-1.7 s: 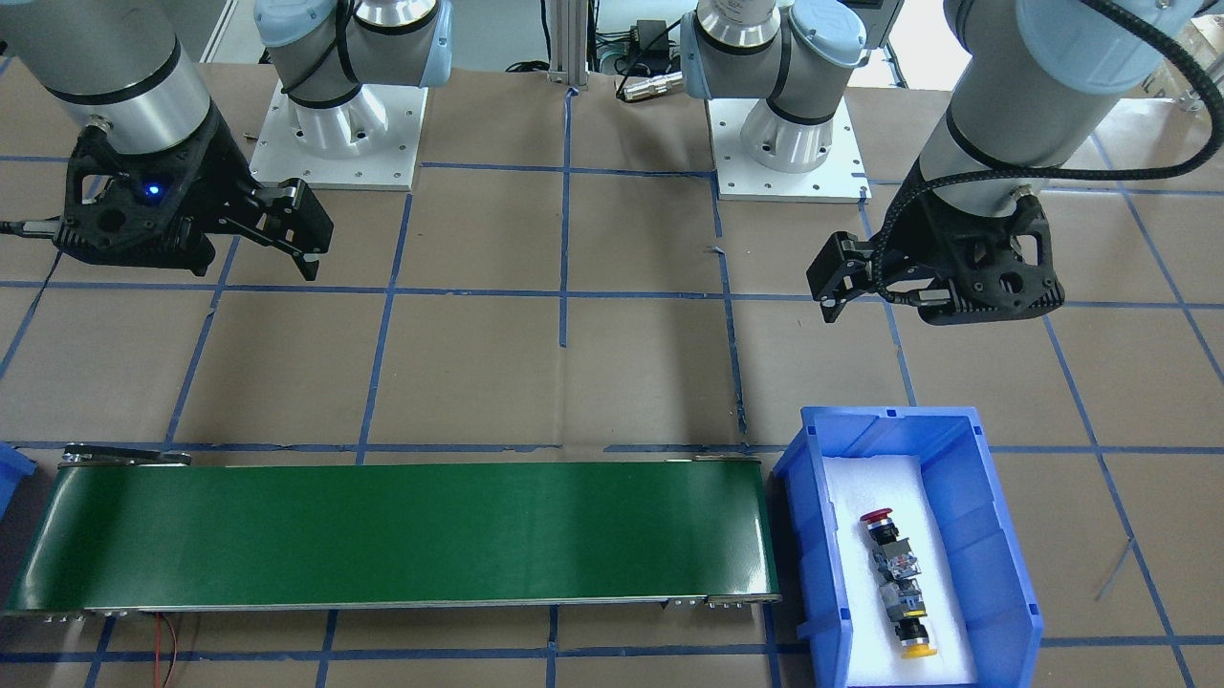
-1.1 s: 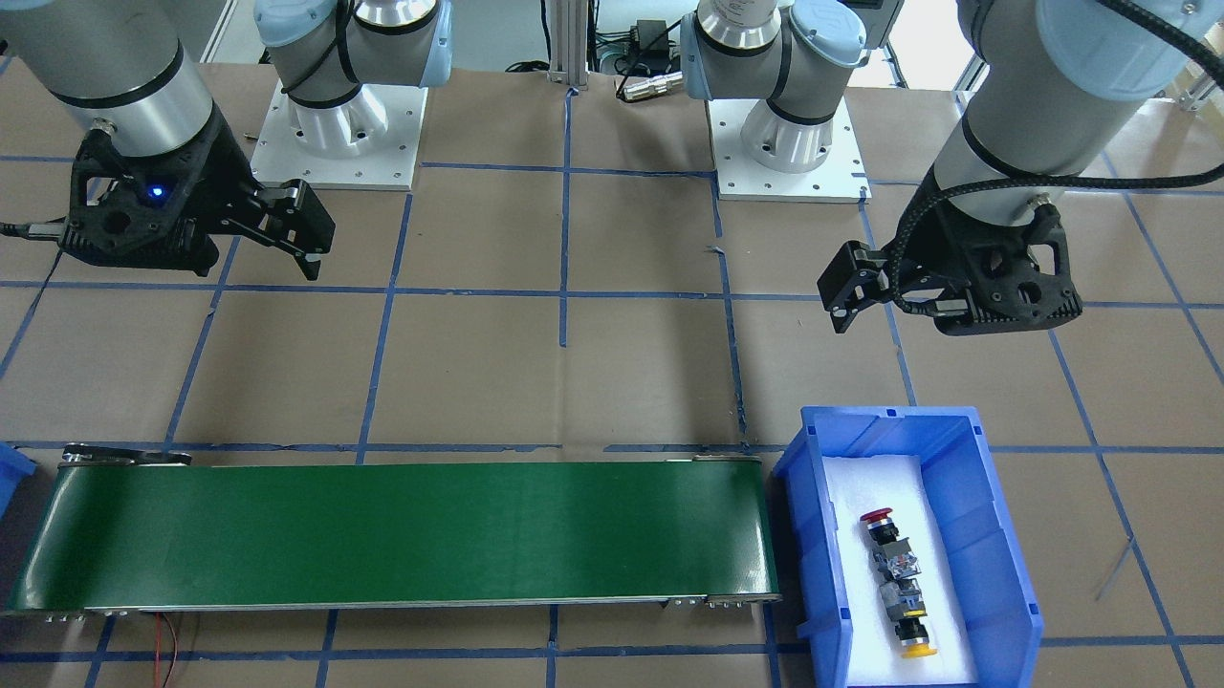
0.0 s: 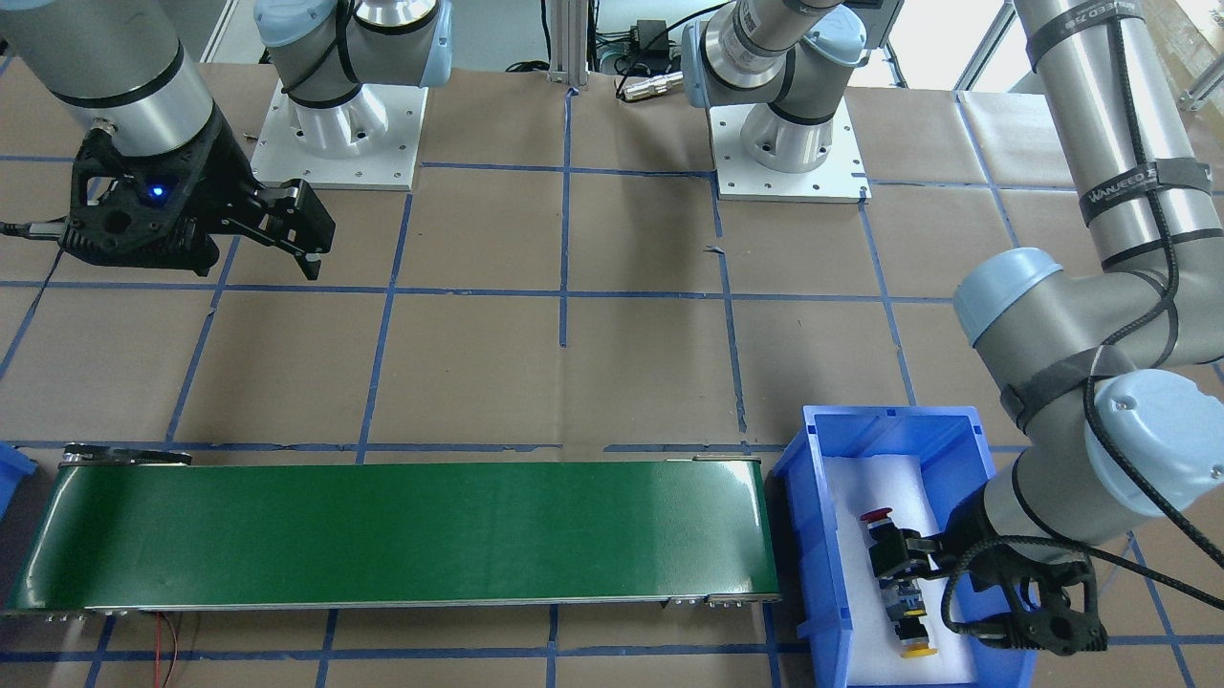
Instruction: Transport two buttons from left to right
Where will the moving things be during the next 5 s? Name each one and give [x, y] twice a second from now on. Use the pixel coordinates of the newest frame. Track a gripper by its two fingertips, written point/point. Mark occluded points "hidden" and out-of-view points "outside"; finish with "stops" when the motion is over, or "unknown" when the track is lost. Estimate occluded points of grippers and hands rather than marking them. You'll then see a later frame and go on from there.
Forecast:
yellow-capped push button: [908, 619] [908, 619] [908, 619] [905, 620] [894, 609] [874, 569] [853, 528] [770, 517] [704, 515] [666, 515] [658, 516]
robot's left gripper: [969, 580]/[885, 578] [965, 600]/[887, 598] [949, 613]/[875, 611] [933, 614]/[864, 611] [923, 614]/[893, 613] [959, 573]/[929, 572] [903, 510]/[871, 511] [765, 502]/[734, 505] [704, 503]/[676, 505] [695, 512]/[662, 514] [778, 519]/[694, 526]

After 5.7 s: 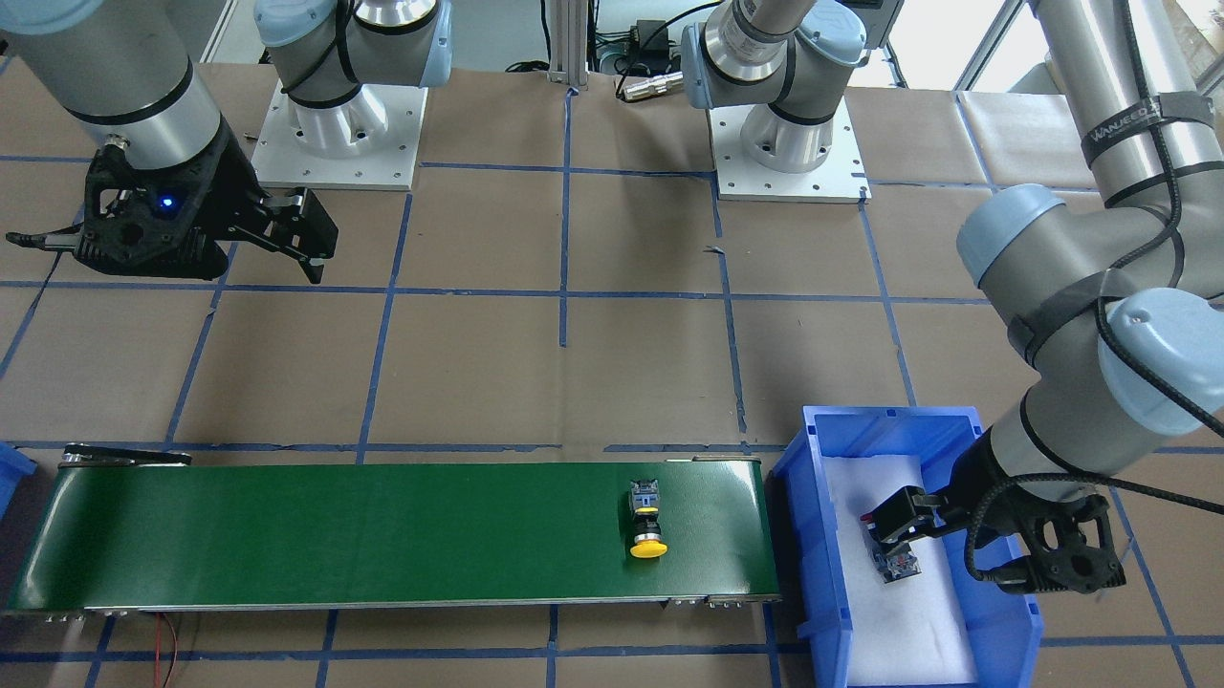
yellow-capped push button: [646, 518] [635, 518] [623, 518] [611, 518] [599, 519] [586, 520] [574, 520] [563, 520] [551, 520] [539, 520] [528, 520]
red-capped push button: [889, 545] [889, 545] [888, 545] [887, 545] [887, 545] [887, 545] [894, 540] [906, 533] [888, 527] [805, 525] [746, 526]
robot's left gripper: [966, 539]/[885, 545] [952, 540]/[877, 549] [916, 531]/[866, 538] [907, 537]/[857, 543] [905, 538]/[856, 544] [918, 542]/[868, 548] [915, 540]/[867, 546] [916, 547]/[885, 551] [927, 502]/[892, 505] [834, 477]/[796, 476] [765, 539]/[731, 537]
robot's right gripper: [318, 279]/[220, 276] [318, 279]/[221, 276] [318, 278]/[221, 275] [318, 278]/[221, 275] [320, 278]/[224, 276] [323, 273]/[227, 271] [328, 272]/[234, 270] [327, 277]/[233, 274] [366, 320]/[274, 321] [445, 394]/[359, 399] [486, 445]/[404, 449]

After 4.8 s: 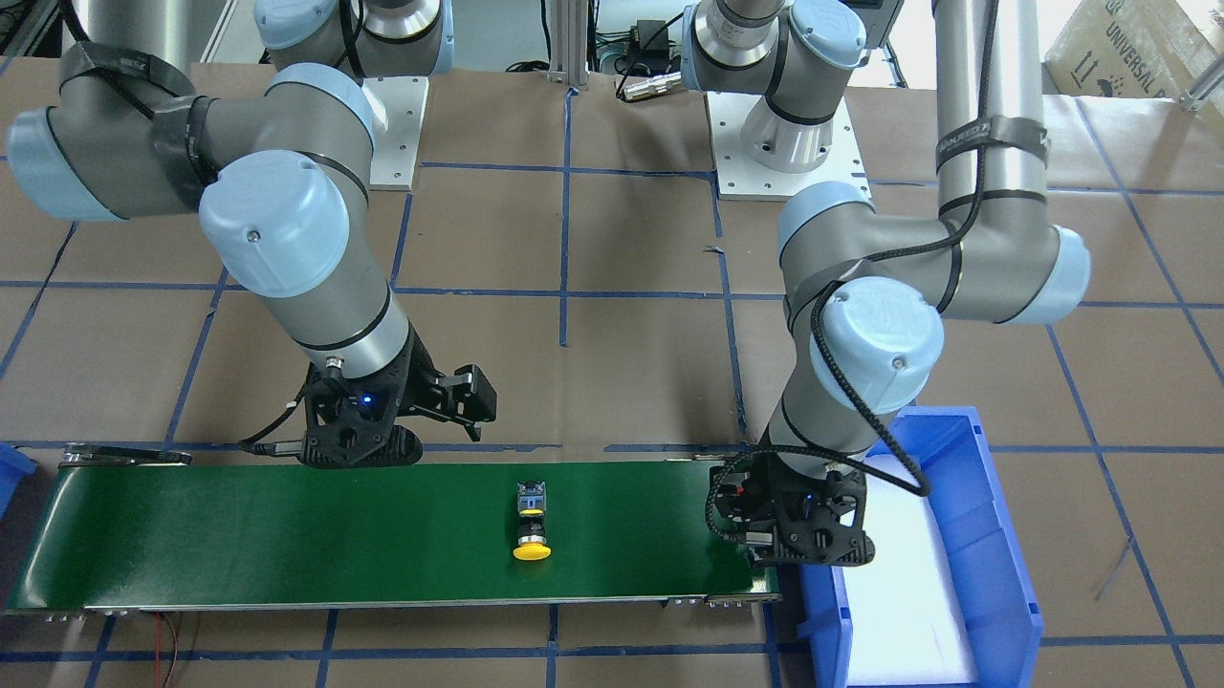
yellow-capped push button: [532, 520] [519, 521] [506, 521] [493, 523] [479, 525] [465, 527] hidden hidden hidden hidden hidden
red-capped push button: [750, 524] [737, 532] [724, 540] [712, 545] [700, 545] [688, 545] [675, 545] [662, 546] [650, 546] [637, 547] [625, 547]
robot's left gripper: [783, 523]/[748, 521] [758, 546]/[722, 543] [837, 517]/[750, 514] [932, 434]/[842, 439] [949, 362]/[864, 373] [956, 354]/[871, 366] [961, 355]/[878, 369] [973, 357]/[891, 373] stops
robot's right gripper: [476, 432]/[393, 438] [505, 459]/[424, 462] [518, 478]/[439, 477] [524, 494]/[446, 492] [524, 504]/[450, 502] [498, 512]/[468, 512] [418, 517]/[389, 518] [217, 489]/[184, 495] outside outside outside

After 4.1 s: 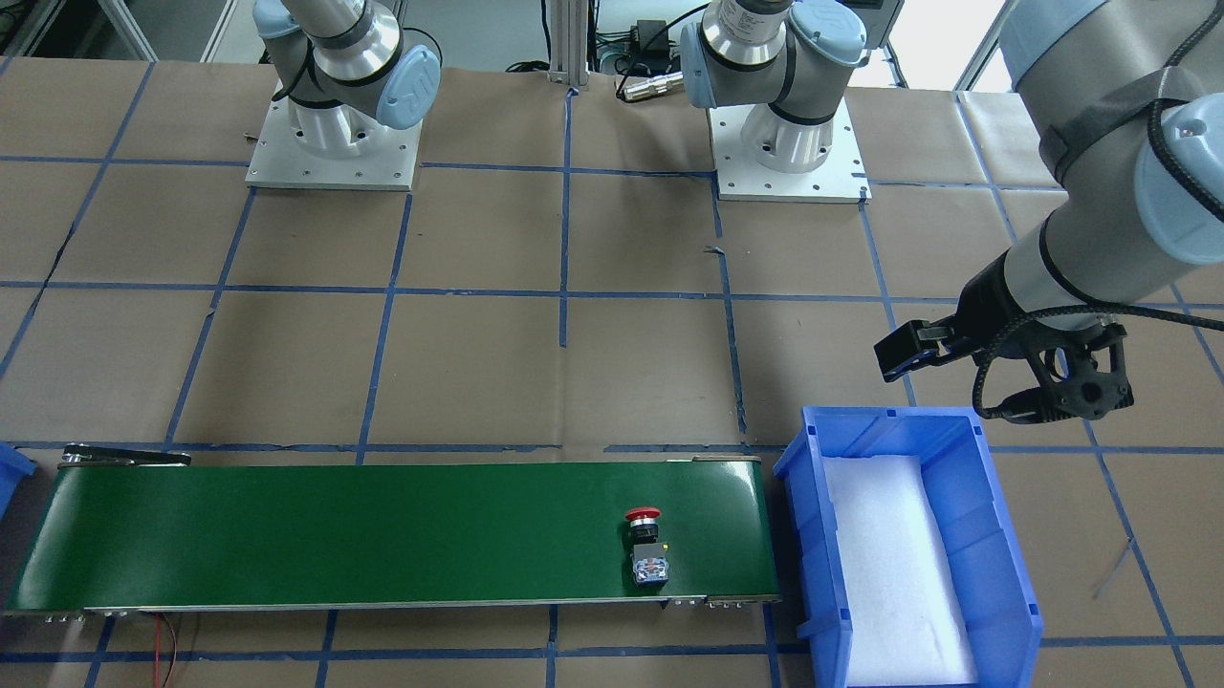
red-capped push button: [646, 547] [634, 547] [622, 547] [610, 547] [597, 547] [584, 547] [572, 547] [560, 547] [547, 547] [534, 547] [521, 548]

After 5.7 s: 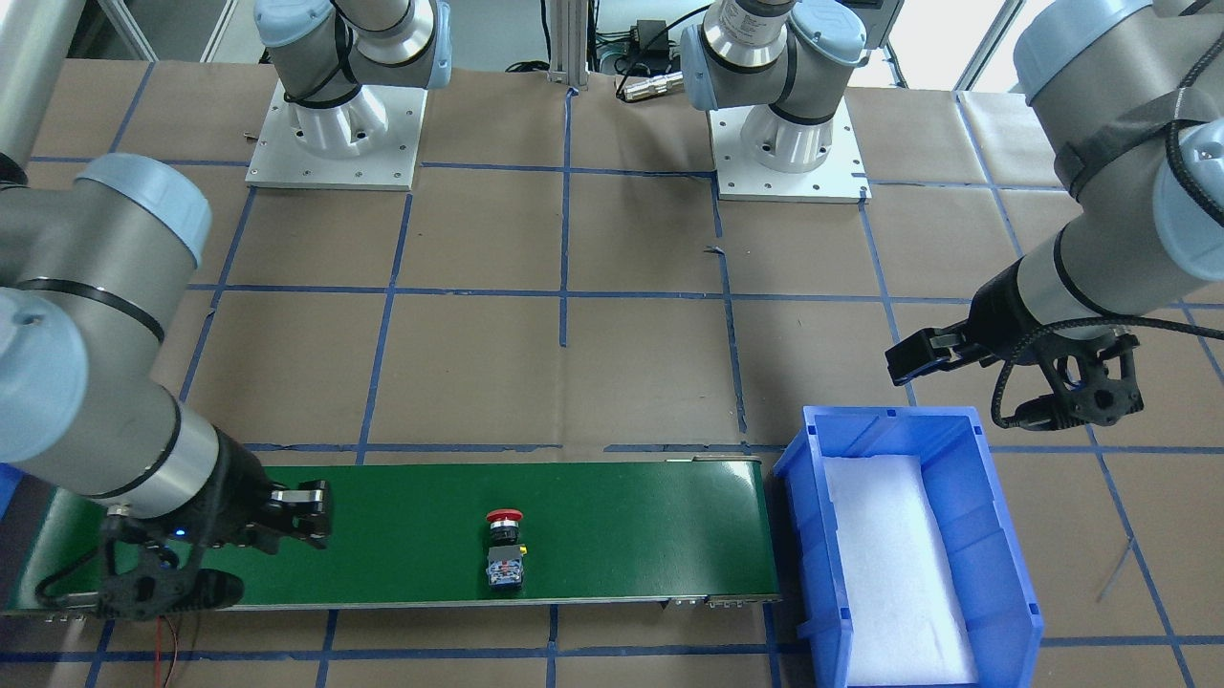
red-capped push button: [505, 548] [493, 549] [482, 550] [470, 550] [456, 550] [447, 550] hidden hidden hidden hidden hidden
robot's right gripper: [328, 541]/[282, 546] [461, 553]/[401, 554] [488, 564]/[428, 564] [497, 578]/[437, 578] [495, 586]/[444, 586] [431, 595]/[394, 598] [221, 586]/[178, 596] outside outside outside outside

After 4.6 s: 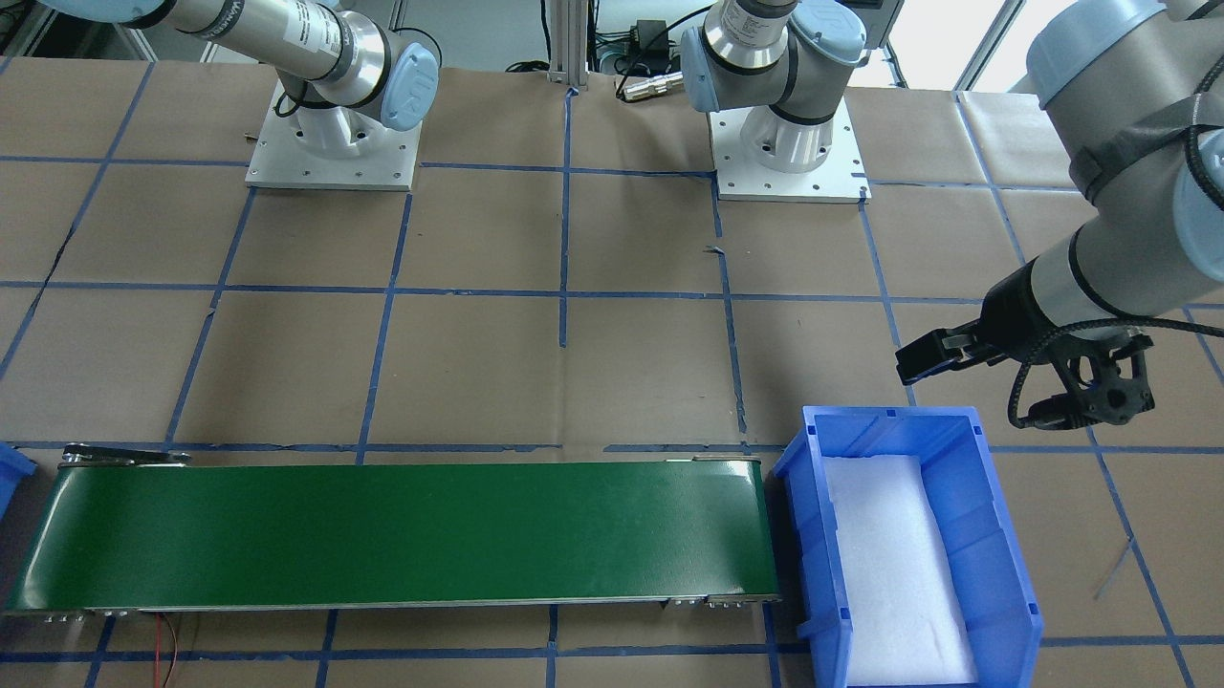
robot's left gripper: [981, 358]/[905, 376] [982, 358]/[905, 376] [982, 357]/[905, 376] [981, 357]/[904, 376] [981, 365]/[906, 387] [992, 382]/[916, 405] stops
robot's right gripper: outside outside outside outside outside outside outside outside outside outside [155, 515]/[54, 547]

